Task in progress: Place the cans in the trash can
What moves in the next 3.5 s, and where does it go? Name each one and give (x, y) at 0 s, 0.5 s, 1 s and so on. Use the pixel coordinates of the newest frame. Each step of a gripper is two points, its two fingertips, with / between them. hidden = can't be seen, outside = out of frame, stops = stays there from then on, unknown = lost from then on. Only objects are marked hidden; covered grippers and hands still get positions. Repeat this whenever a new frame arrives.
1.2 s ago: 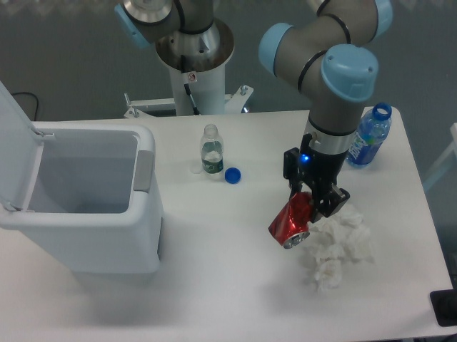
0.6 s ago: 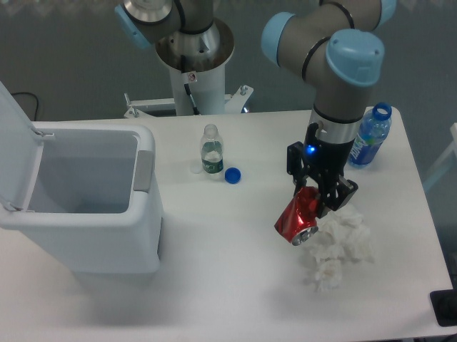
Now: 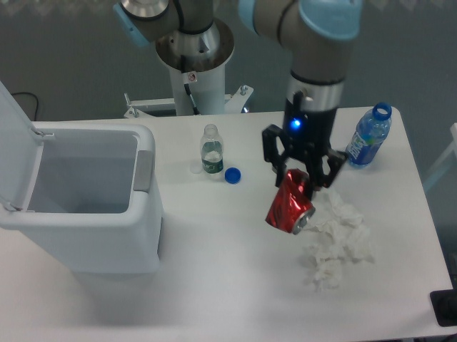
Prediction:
crushed red can: (291, 202) (214, 188) (155, 175) (107, 163) (77, 160) (74, 160) hidden hidden
gripper: (307, 195)/(284, 186) (234, 183)/(210, 174) (177, 169)/(154, 158) (130, 166)/(110, 152) (103, 164)/(84, 149) (104, 165)/(83, 149) (107, 165)/(80, 143) (122, 167)/(85, 140)

